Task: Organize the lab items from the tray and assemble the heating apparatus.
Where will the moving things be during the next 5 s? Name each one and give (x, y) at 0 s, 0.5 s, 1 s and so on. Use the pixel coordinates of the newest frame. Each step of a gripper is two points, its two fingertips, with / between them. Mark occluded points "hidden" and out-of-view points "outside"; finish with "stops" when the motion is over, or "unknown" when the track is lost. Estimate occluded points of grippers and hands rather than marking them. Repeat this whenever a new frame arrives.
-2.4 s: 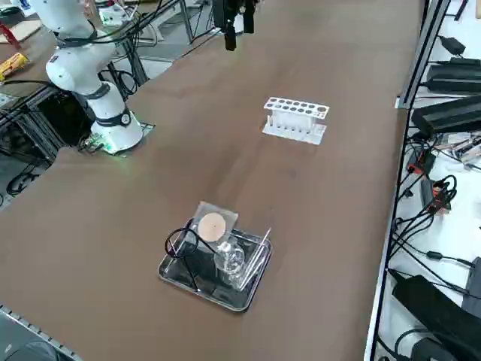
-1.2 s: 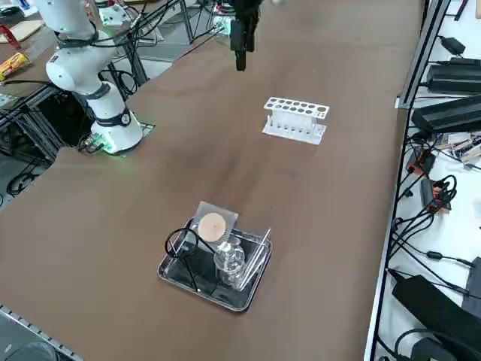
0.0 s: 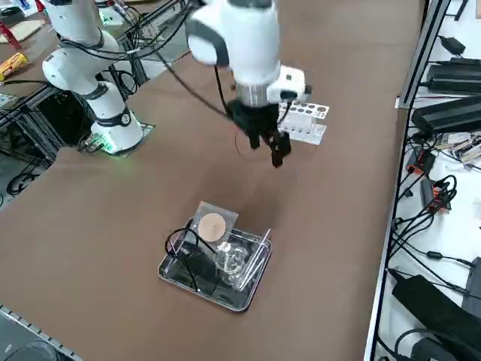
gripper: (277, 166)/(255, 147) (277, 197)/(253, 178) (272, 216)/(250, 196) (275, 224)/(253, 204) (276, 228)/(254, 211) (273, 235)/(250, 218) (269, 242)/(247, 226) (271, 244)/(249, 229) (270, 247)/(249, 232) (270, 248)/(250, 233) (271, 249)/(253, 236)

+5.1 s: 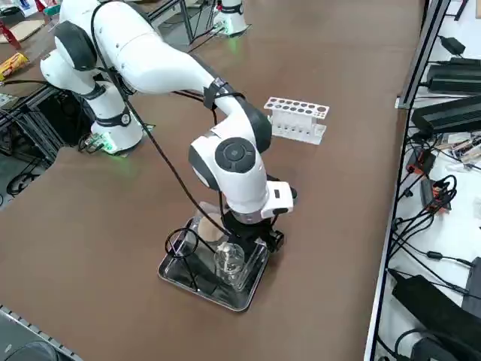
clear glass test tube: (253, 262) (253, 262) (253, 262) (253, 262) (252, 261) (251, 261) (250, 261) (252, 256) (258, 244) (264, 231) (276, 200)
gripper: (271, 249)/(253, 236) (271, 249)/(255, 237) (271, 249)/(257, 239) (270, 248)/(257, 239) (269, 246)/(257, 238) (268, 245)/(258, 239) (266, 244)/(260, 240) (268, 244)/(262, 240) (270, 239)/(264, 235) (275, 224)/(268, 220) (297, 177)/(289, 174)

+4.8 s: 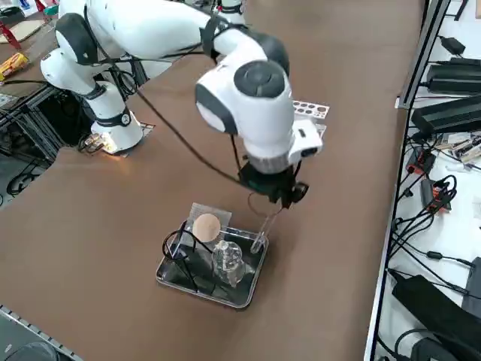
clear glass test tube: (267, 225) (286, 175) (304, 125) (323, 74) (326, 68) (324, 64) (320, 62) hidden hidden hidden hidden
gripper: (283, 207)/(275, 204) (310, 143)/(301, 141) (327, 85)/(320, 84) (339, 46)/(332, 44) (346, 40)/(339, 37) (342, 36)/(335, 33) (333, 39)/(327, 37) (332, 48)/(326, 45) (333, 58)/(327, 55) (338, 63)/(332, 60) (341, 67)/(335, 64)

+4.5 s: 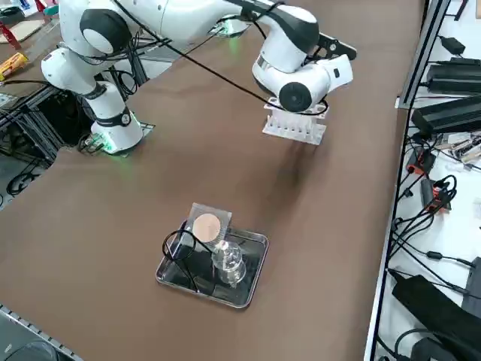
gripper: (338, 63)/(332, 60) (341, 67)/(335, 64) (341, 65)/(335, 63) (339, 66)/(333, 64) (337, 71)/(331, 69) (334, 74)/(328, 72) (331, 78)/(325, 76) (333, 81)/(326, 80) (332, 83)/(325, 82) (329, 86)/(323, 85) (328, 88)/(322, 87)

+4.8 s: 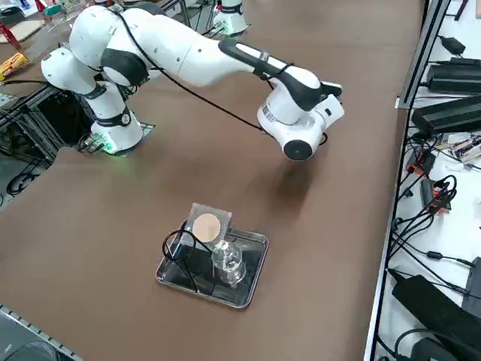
gripper: (328, 87)/(322, 86) (328, 88)/(321, 87) (336, 89)/(316, 86) (342, 88)/(315, 83) (347, 86)/(319, 78) (329, 92)/(302, 76) (303, 99)/(279, 76) (285, 103)/(269, 75) (279, 108)/(268, 80) (273, 105)/(267, 80) (269, 142)/(262, 117)

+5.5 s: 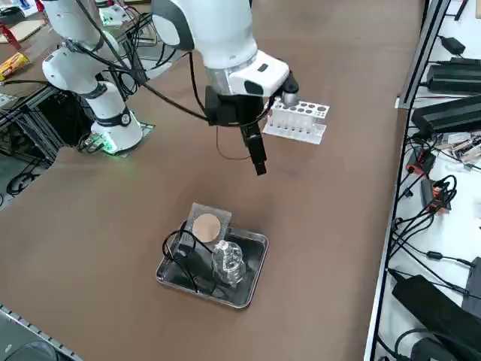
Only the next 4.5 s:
gripper: (261, 172)/(253, 146) (246, 199)/(239, 170) (236, 223)/(230, 193) (237, 239)/(230, 209) (234, 256)/(227, 226) (230, 259)/(224, 231) (230, 259)/(224, 233) (228, 261)/(222, 235) stops

